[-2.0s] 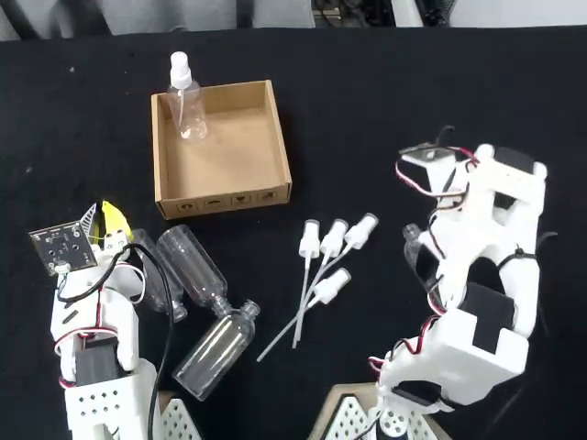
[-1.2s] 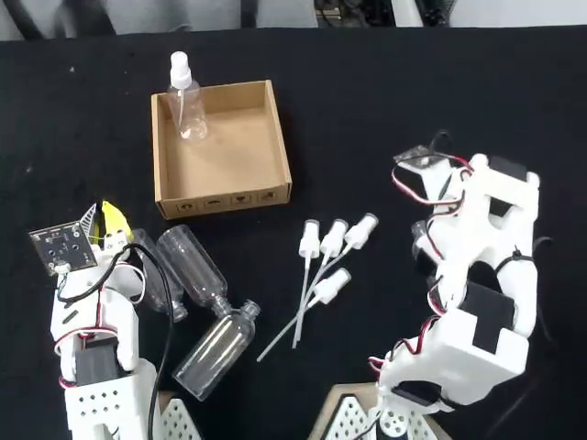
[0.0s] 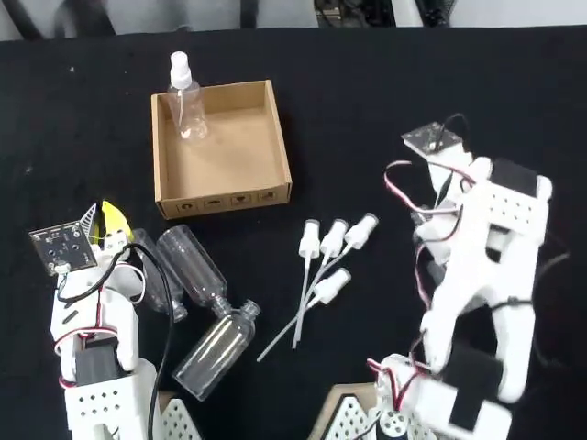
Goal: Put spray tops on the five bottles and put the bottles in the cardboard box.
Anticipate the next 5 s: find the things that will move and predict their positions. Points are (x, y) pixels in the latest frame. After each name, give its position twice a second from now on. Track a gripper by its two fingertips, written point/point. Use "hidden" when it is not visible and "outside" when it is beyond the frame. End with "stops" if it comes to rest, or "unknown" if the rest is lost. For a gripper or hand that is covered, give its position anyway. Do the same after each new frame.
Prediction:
clear plastic bottle: (447, 259) (419, 257) (396, 249) (386, 238) (402, 239) (417, 241) (430, 242) stops
left gripper: (98, 202)/(104, 201) (98, 202)/(104, 201) (99, 204)/(105, 203) (99, 205)/(105, 203) (128, 209)/(146, 211) (156, 212)/(187, 218) (190, 215)/(227, 226) (226, 214)/(261, 228) (257, 215)/(289, 227) (280, 222)/(310, 232) (295, 232)/(324, 240)
right gripper: (429, 265)/(462, 247) (402, 258)/(437, 247) (378, 248)/(413, 241) (368, 236)/(405, 236) (385, 233)/(420, 241) (403, 229)/(436, 246) (416, 229)/(448, 249) stops

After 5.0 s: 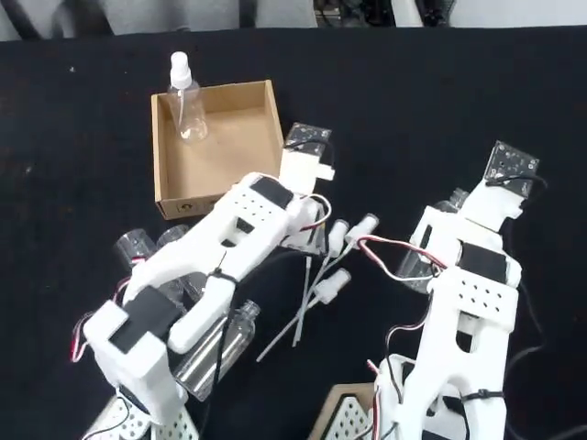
clear plastic bottle: (434, 243) (434, 243) (434, 243) (434, 243) (434, 243) (434, 243) (434, 243) (434, 243) (429, 242) (413, 239) (392, 236)
white spray top with tube: (307, 266) (293, 261) (285, 259) (280, 258) (277, 253) (274, 248) (271, 245) (265, 255) (255, 246) (244, 227) (239, 214)
left gripper: (295, 232)/(324, 240) (295, 234)/(320, 242) (292, 233)/(310, 240) (286, 229)/(302, 236) (282, 222)/(298, 228) (279, 217)/(295, 223) (275, 215)/(293, 221) (274, 216)/(294, 222) (261, 199)/(282, 203) (240, 182)/(263, 182) (230, 176)/(255, 173)
right gripper: (420, 229)/(451, 250) (420, 229)/(451, 250) (420, 229)/(451, 250) (420, 229)/(451, 250) (420, 229)/(451, 250) (420, 229)/(451, 250) (420, 229)/(451, 250) (420, 229)/(451, 250) (413, 228)/(446, 247) (394, 223)/(430, 237) (370, 219)/(410, 227)

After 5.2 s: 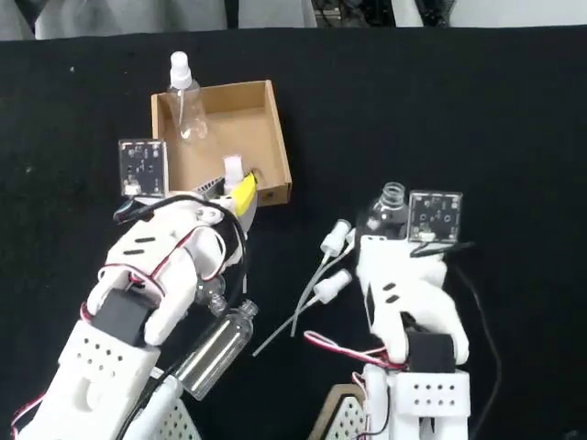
clear plastic bottle: (383, 235) (361, 235) (340, 235) (325, 239) (312, 247) (305, 254) (299, 259) stops
white spray top with tube: (238, 210) (231, 209) (221, 207) (205, 188) (192, 179) (193, 176) (200, 178) (209, 179) (207, 182) (229, 195) (260, 214)
left gripper: (227, 175)/(254, 171) (219, 178)/(246, 174) (205, 183)/(235, 180) (184, 168)/(217, 163) (168, 159)/(198, 149) (167, 159)/(193, 145) (173, 162)/(198, 147) (182, 164)/(207, 150) (181, 167)/(205, 152) (202, 178)/(228, 165) (238, 193)/(266, 189)
right gripper: (361, 218)/(402, 224) (338, 221)/(378, 220) (316, 228)/(356, 219) (301, 236)/(339, 222) (289, 248)/(326, 227) (283, 257)/(316, 233) (278, 261)/(311, 237) stops

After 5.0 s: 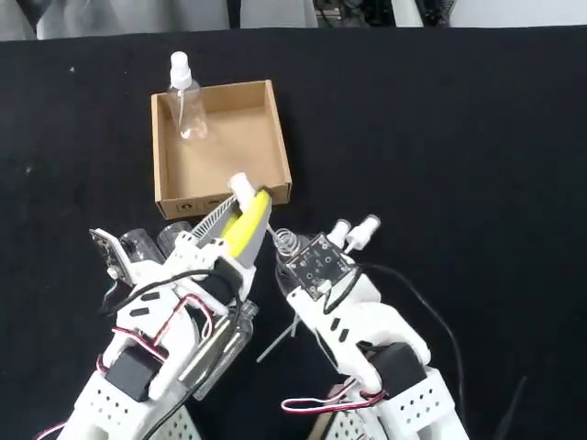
clear plastic bottle: (298, 259) (298, 259) (298, 259) (303, 256) (301, 248) (293, 248) (290, 251) (291, 252) stops
white spray top with tube: (260, 214) (283, 238) (283, 239) (289, 236) (287, 227) (277, 230) (277, 236) (282, 240) (288, 245) stops
left gripper: (238, 193)/(266, 189) (249, 203)/(283, 205) (227, 189)/(248, 182) (209, 180)/(229, 173) (210, 180)/(230, 174) (219, 183)/(238, 178) (231, 190)/(252, 187) (228, 190)/(248, 187) (224, 190)/(244, 187) (205, 188)/(226, 184) (176, 184)/(197, 179)
right gripper: (277, 262)/(310, 237) (277, 262)/(310, 237) (277, 262)/(310, 237) (281, 258)/(313, 233) (273, 247)/(309, 218) (262, 247)/(298, 216) (260, 252)/(295, 220) (263, 253)/(297, 222) (265, 255)/(299, 224) stops

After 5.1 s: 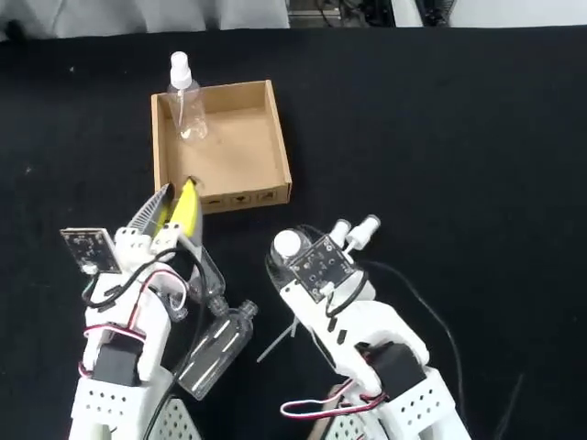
clear plastic bottle: (293, 256) (293, 254) (293, 253) (293, 252) (294, 243) (297, 219) (288, 189) (270, 166) (256, 150) (240, 131) (227, 120)
white spray top with tube: (289, 247) (291, 246) (293, 245) (295, 243) (300, 235) (309, 215) (299, 183) (274, 152) (259, 132) (244, 111) (229, 100)
left gripper: (171, 183)/(191, 178) (163, 193)/(183, 187) (155, 202)/(174, 197) (149, 209)/(168, 205) (149, 211)/(168, 207) (150, 214)/(169, 209) (150, 214)/(169, 209) (150, 214)/(169, 209) (142, 213)/(160, 208) (110, 211)/(128, 204) (78, 210)/(97, 200)
right gripper: (266, 257)/(300, 226) (266, 256)/(301, 227) (265, 256)/(302, 227) (265, 255)/(302, 227) (265, 243)/(303, 215) (266, 217)/(306, 188) (257, 187)/(301, 157) (240, 164)/(285, 139) (227, 147)/(269, 126) (212, 126)/(253, 108) (200, 115)/(239, 99)

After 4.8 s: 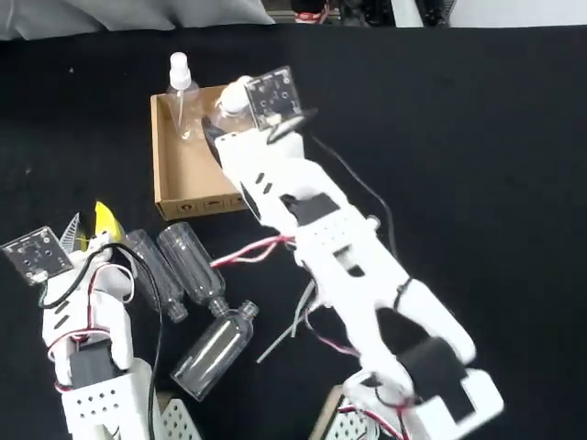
clear plastic bottle: (232, 122) (219, 117) (202, 124) (191, 136) stops
white spray top with tube: (235, 103) (219, 96) (200, 104) (187, 115) (183, 117) (181, 118) (180, 118) (185, 112) stops
right gripper: (205, 118)/(244, 101) (194, 111)/(232, 96) (177, 121)/(214, 104) (167, 134)/(203, 116) (162, 134)/(199, 118) (161, 134)/(199, 118) (160, 135)/(199, 118) (162, 138)/(205, 121) (165, 146)/(209, 125) (172, 157)/(215, 132) (179, 163)/(221, 138)

